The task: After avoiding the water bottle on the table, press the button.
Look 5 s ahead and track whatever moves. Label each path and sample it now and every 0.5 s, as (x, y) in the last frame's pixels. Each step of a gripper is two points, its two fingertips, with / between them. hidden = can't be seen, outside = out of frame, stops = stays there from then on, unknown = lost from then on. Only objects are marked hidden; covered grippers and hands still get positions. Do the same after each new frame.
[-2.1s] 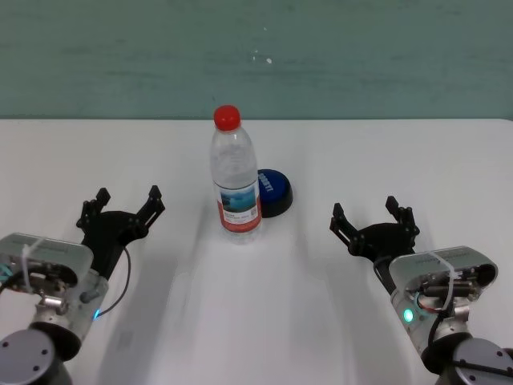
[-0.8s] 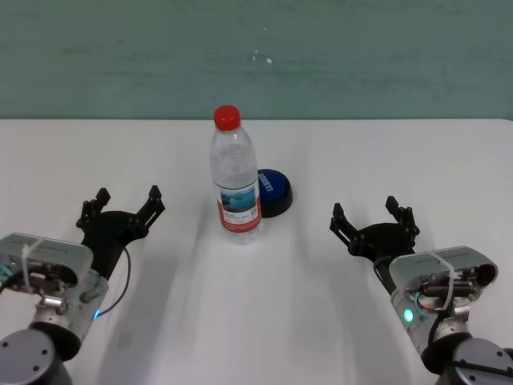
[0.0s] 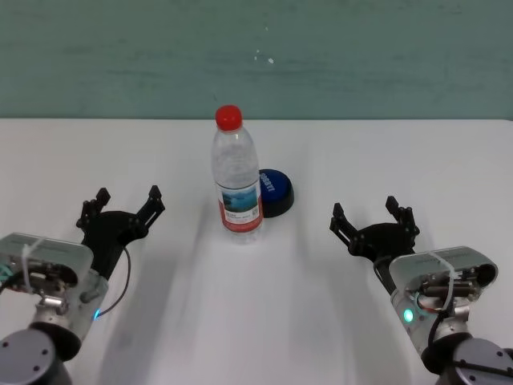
robot's left gripper: (89, 186)/(142, 193) (80, 199)/(136, 209) (95, 220)/(152, 235) (115, 239)/(171, 261) (117, 252)/(172, 281) (105, 258)/(157, 292) (97, 242)/(147, 277) (119, 207)/(165, 243) (141, 183)/(185, 218) (150, 173)/(194, 205) (163, 171)/(205, 202)

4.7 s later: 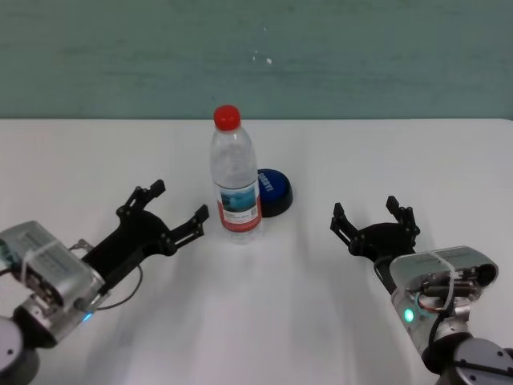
robot's left gripper: (155, 171)/(198, 203) (168, 172)/(209, 203) (173, 174)/(214, 204) (175, 175)/(217, 207) (165, 182)/(211, 217) (140, 195)/(190, 231) (106, 211)/(159, 245) (69, 223)/(125, 255) (68, 228)/(123, 259) (79, 223)/(135, 253) (78, 219)/(134, 249)

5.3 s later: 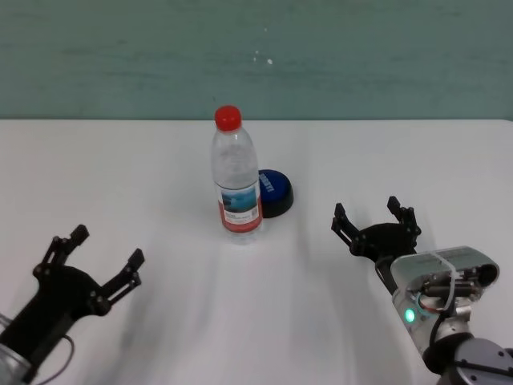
robot's left gripper: (70, 215)/(126, 244) (58, 198)/(111, 228) (71, 176)/(119, 205) (87, 157)/(131, 186) (108, 144)/(149, 173) (133, 138)/(171, 166) (160, 134)/(195, 163) (166, 137)/(200, 165) (162, 138)/(196, 166) (144, 135)/(181, 164) (118, 144)/(159, 174)

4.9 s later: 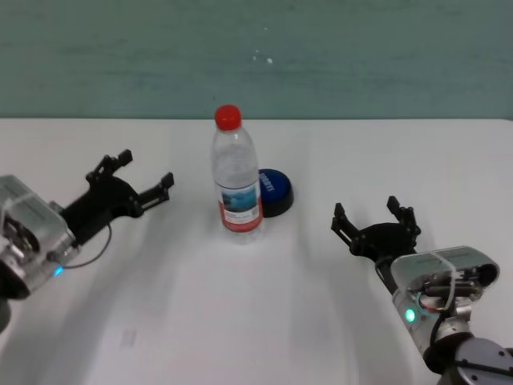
robot's left gripper: (123, 141)/(163, 171) (103, 153)/(148, 184) (104, 161)/(154, 193) (123, 181)/(172, 214) (138, 205)/(186, 237) (140, 218)/(189, 249) (137, 224)/(186, 254) (133, 226)/(183, 256) stops

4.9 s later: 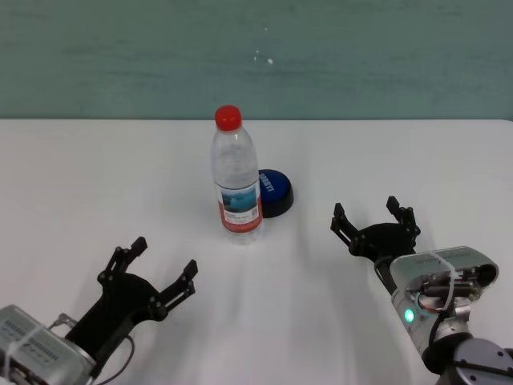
robot's right gripper: (338, 198)/(388, 193) (336, 183)/(388, 176) (324, 162)/(379, 148) (313, 175)/(367, 156) (311, 199)/(363, 176) (292, 224)/(341, 198) (283, 242)/(329, 214) (284, 247)/(329, 222) (286, 244)/(331, 219) (291, 241)/(337, 216) (293, 242)/(339, 217)

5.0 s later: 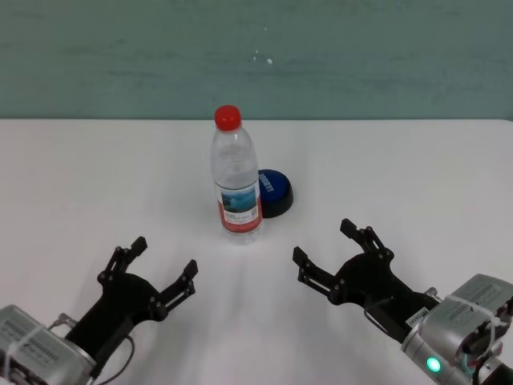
robot's right gripper: (293, 242)/(339, 217) (287, 235)/(333, 209) (273, 219)/(318, 192) (262, 209)/(307, 182) (256, 208)/(300, 182) (249, 209)/(292, 182) (245, 210)/(287, 183) (245, 211)/(288, 184) (248, 211)/(290, 184) (264, 206)/(306, 181) (284, 197)/(327, 173)

